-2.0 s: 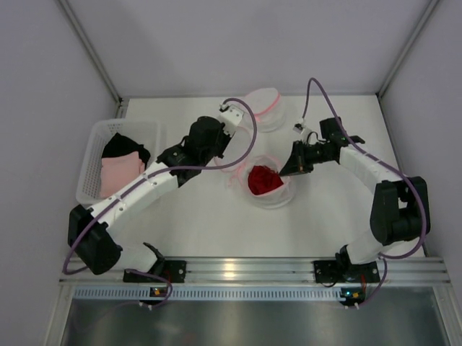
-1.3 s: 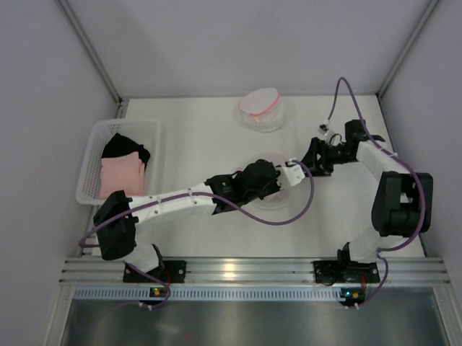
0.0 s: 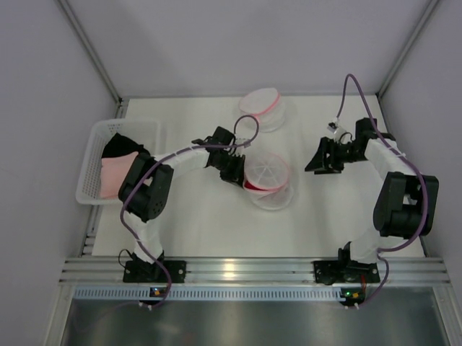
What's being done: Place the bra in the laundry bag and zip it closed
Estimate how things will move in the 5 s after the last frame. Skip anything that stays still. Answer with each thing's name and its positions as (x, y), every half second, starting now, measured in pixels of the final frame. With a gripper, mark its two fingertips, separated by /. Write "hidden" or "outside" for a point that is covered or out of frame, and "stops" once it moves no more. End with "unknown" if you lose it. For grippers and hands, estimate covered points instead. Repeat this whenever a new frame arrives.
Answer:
white mesh laundry bag with pink zipper: (267, 180) (269, 181) (270, 182) (267, 183) (263, 184) (263, 185) (264, 185) (261, 182) (257, 179) (256, 177) (253, 173)
robot's left gripper: (245, 186)/(245, 186) (239, 137)/(242, 138) (234, 178)/(236, 178) (246, 178)/(249, 178) (229, 151)/(238, 151) (238, 181)/(247, 183) (247, 187)/(250, 187) (250, 179)/(250, 179) (241, 173)/(241, 173) (241, 169)/(242, 168) (247, 162)/(249, 174)
robot's right gripper: (305, 170)/(314, 172) (307, 170)/(316, 172) (294, 167)/(299, 168) (279, 190)/(283, 190) (288, 178)/(298, 176) (286, 184)/(294, 186) (281, 183)/(288, 185) (281, 187)/(290, 189) (275, 182)/(282, 186) (268, 186)/(268, 187) (265, 181)/(265, 181)

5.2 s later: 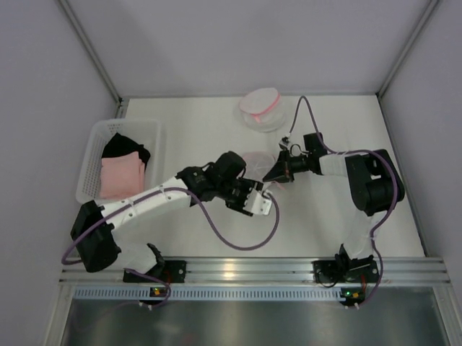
white mesh laundry bag with pink zipper: (253, 172) (249, 173) (246, 173) (245, 173) (245, 174) (245, 174) (245, 173) (244, 172) (242, 177) stops
robot's left gripper: (255, 192)/(251, 206) (260, 209)/(252, 218) (261, 201)/(253, 208) (262, 197)/(254, 203) (258, 196)/(255, 198) (257, 196)/(257, 196) (252, 206)/(252, 206) (254, 201)/(248, 205) (257, 195)/(250, 199) (254, 196)/(254, 196) (253, 199)/(253, 199)
robot's right gripper: (263, 181)/(263, 181) (258, 180)/(258, 180) (256, 181)/(256, 181) (255, 183)/(255, 183) (255, 184)/(255, 184) (255, 184)/(255, 185) (254, 179)/(254, 179) (253, 180)/(254, 180) (252, 185)/(252, 185) (251, 185)/(251, 185) (252, 181)/(252, 181)

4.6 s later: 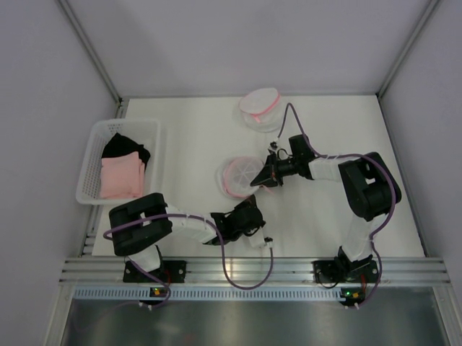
white mesh laundry bag with pink zipper: (240, 177) (242, 176) (236, 179) (231, 182) (230, 182) (232, 181) (234, 180) (235, 180) (235, 180) (236, 181) (240, 183)
robot's left gripper: (254, 197)/(254, 197) (252, 200)/(252, 200) (248, 205)/(248, 205) (257, 200)/(257, 200) (257, 200)/(257, 200) (257, 198)/(257, 198) (249, 202)/(249, 202) (249, 204)/(249, 204) (260, 194)/(260, 194) (258, 195)/(258, 195) (254, 203)/(254, 203)
robot's right gripper: (251, 185)/(251, 185) (252, 181)/(252, 181) (250, 176)/(252, 178) (265, 182)/(272, 187) (253, 187)/(257, 190) (252, 183)/(252, 183) (251, 169)/(252, 170) (259, 181)/(266, 186) (253, 180)/(260, 185) (254, 174)/(254, 174) (253, 160)/(255, 162)

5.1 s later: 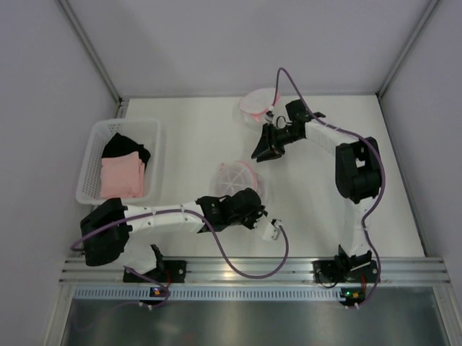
white mesh laundry bag with pink zipper: (240, 184) (240, 184) (239, 185) (240, 188) (242, 190) (240, 190) (243, 191) (250, 191) stops
robot's left gripper: (253, 206)/(253, 206) (256, 203)/(256, 203) (259, 197)/(259, 197) (258, 203)/(258, 203) (256, 209)/(256, 209) (260, 204)/(260, 204) (260, 208)/(260, 208) (259, 216)/(259, 216) (265, 207)/(265, 207) (268, 204)/(268, 204) (263, 218)/(263, 218)
robot's right gripper: (252, 158)/(257, 161) (262, 168)/(270, 171) (250, 183)/(254, 184) (249, 170)/(249, 170) (250, 172)/(256, 175) (245, 190)/(252, 191) (248, 187)/(248, 187) (249, 170)/(254, 174) (263, 176)/(270, 179) (261, 191)/(261, 191) (260, 176)/(260, 176)

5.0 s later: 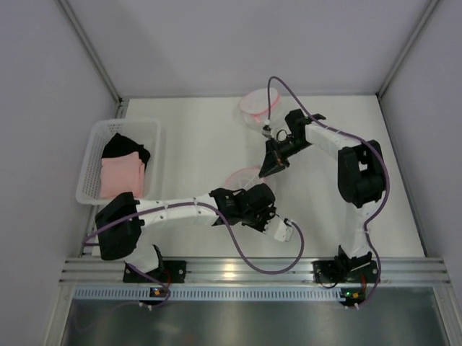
white mesh laundry bag with pink zipper: (250, 191) (253, 194) (255, 190) (255, 190) (255, 193) (253, 194) (255, 191) (257, 191) (259, 187) (258, 186) (255, 185)
robot's left gripper: (263, 218)/(263, 218) (269, 210)/(269, 210) (274, 202)/(274, 202) (274, 203)/(274, 203) (269, 211)/(269, 211) (268, 211)/(268, 211) (266, 215)/(266, 215) (268, 208)/(268, 208) (270, 202)/(270, 202) (269, 203)/(269, 203) (263, 205)/(263, 205)
robot's right gripper: (260, 176)/(260, 176) (264, 167)/(271, 171) (267, 190)/(274, 194) (265, 186)/(265, 186) (262, 172)/(272, 178) (259, 193)/(261, 194) (262, 178)/(262, 178) (267, 167)/(276, 170) (263, 187)/(272, 191) (265, 190)/(265, 190) (265, 188)/(265, 188)

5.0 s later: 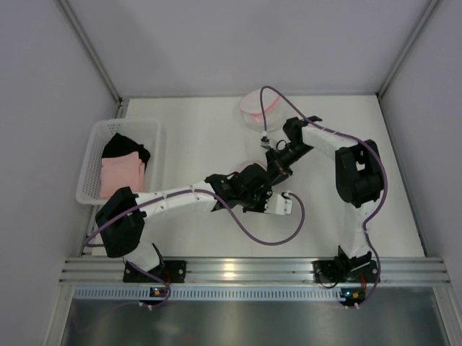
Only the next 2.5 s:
white mesh laundry bag with pink zipper: (255, 185) (276, 160) (297, 135) (310, 117) stops
robot's left gripper: (264, 205)/(264, 205) (255, 186)/(255, 212) (237, 134)/(251, 154) (216, 130)/(235, 139) (209, 131)/(229, 138) (205, 157)/(225, 162)
robot's right gripper: (265, 188)/(265, 188) (287, 180)/(287, 180) (317, 155)/(317, 155) (313, 130)/(315, 133) (318, 125)/(331, 134) (303, 166)/(319, 168)

